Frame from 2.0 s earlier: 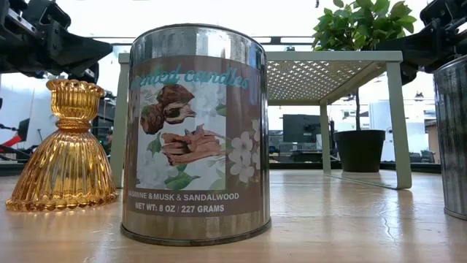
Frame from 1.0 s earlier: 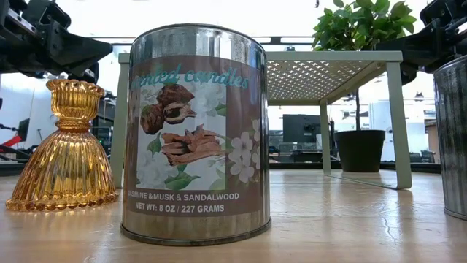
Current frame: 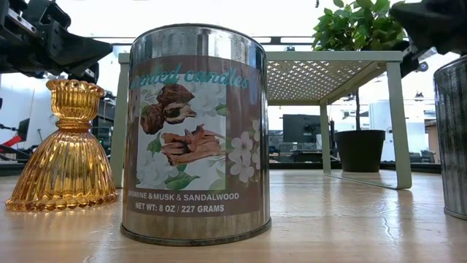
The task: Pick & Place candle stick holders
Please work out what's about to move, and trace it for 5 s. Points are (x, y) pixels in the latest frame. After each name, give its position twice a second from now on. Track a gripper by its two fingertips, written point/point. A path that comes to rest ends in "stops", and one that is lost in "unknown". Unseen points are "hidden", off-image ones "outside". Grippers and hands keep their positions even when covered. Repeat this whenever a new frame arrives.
metal candle tin with orange label: (453, 137) (453, 137) (453, 137) (453, 137) (453, 137) (453, 137) (453, 137) (462, 136) (466, 121) (466, 121) (466, 106)
round metal lid: (452, 63) (452, 63) (452, 63) (452, 63) (452, 63) (452, 63) (452, 63) (461, 66) (465, 68) (465, 68) hidden
robot's right gripper: (371, 17)/(371, 17) outside outside outside outside/(458, 28) outside/(452, 42) outside/(465, 64) outside outside outside outside

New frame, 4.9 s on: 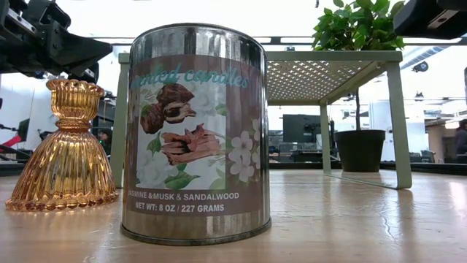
metal candle tin with orange label: (466, 106) (466, 106) (452, 139) (451, 139) (450, 139) (451, 139) (454, 137) (454, 136) (445, 136) (433, 136) (432, 137)
round metal lid: hidden hidden (449, 24) (452, 39) (455, 52) (447, 37) hidden hidden hidden hidden hidden
robot's right gripper: outside outside outside outside/(453, 2) outside outside/(460, 34) outside outside outside/(424, 68) (462, 35)/(412, 64) (451, 58)/(419, 73)

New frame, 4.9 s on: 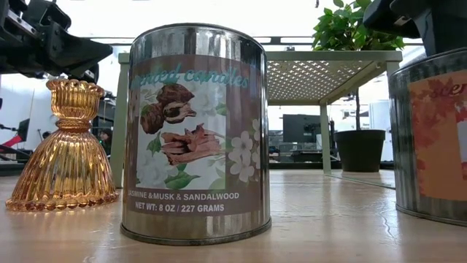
metal candle tin with orange label: (432, 137) (431, 137) (431, 137) (431, 137) (431, 137) (431, 137) (430, 136) (428, 136) (427, 135) (425, 135) (421, 135)
robot's right gripper: (453, 55)/(417, 72) (442, 67)/(424, 75) (435, 67)/(430, 69) (436, 57)/(431, 60) (426, 49)/(421, 52) (441, 75)/(435, 77) (421, 30)/(391, 52) outside/(413, 7) outside outside outside

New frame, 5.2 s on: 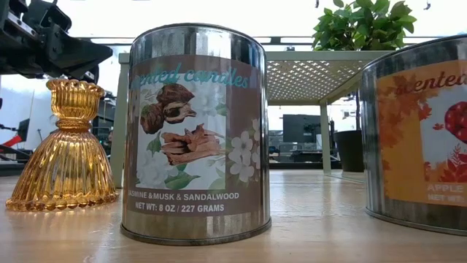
metal candle tin with orange label: (419, 134) (413, 134) (408, 135) (405, 136) (404, 136) (402, 119) (385, 62) (346, 17) (322, 27) (314, 44) (308, 52)
robot's right gripper: outside/(459, 134) (434, 115)/(408, 148) (367, 109)/(367, 135) (341, 96)/(351, 121) (326, 59)/(338, 93) (327, 59)/(335, 92) outside/(322, 38) outside (283, 21)/(302, 32) (282, 46)/(304, 56) (278, 63)/(299, 71)

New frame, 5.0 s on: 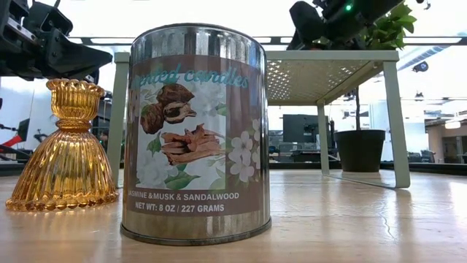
robot's right gripper: (278, 63)/(299, 71) (276, 62)/(298, 70) (272, 56)/(294, 65) (267, 37)/(288, 48) outside/(268, 18) outside outside outside/(186, 56) (198, 29)/(200, 66) (199, 13)/(199, 50) (202, 11)/(201, 51)

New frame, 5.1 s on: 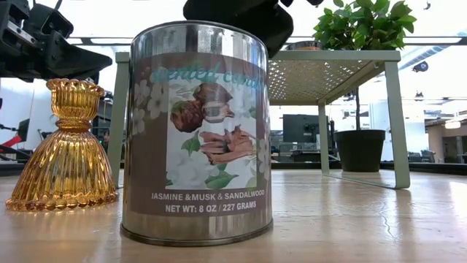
metal candle tin with brown floral label: (198, 134) (195, 134) (194, 134) (194, 134) (201, 110) (215, 71) (234, 35) (266, 15) (286, 12) (302, 18) (309, 22)
robot's right gripper: (202, 11)/(202, 51) (204, 37)/(203, 63) (201, 51)/(201, 62) (202, 53)/(202, 56) (199, 41)/(199, 45) (199, 22)/(199, 26) outside outside outside outside (297, 9)/(296, 11)

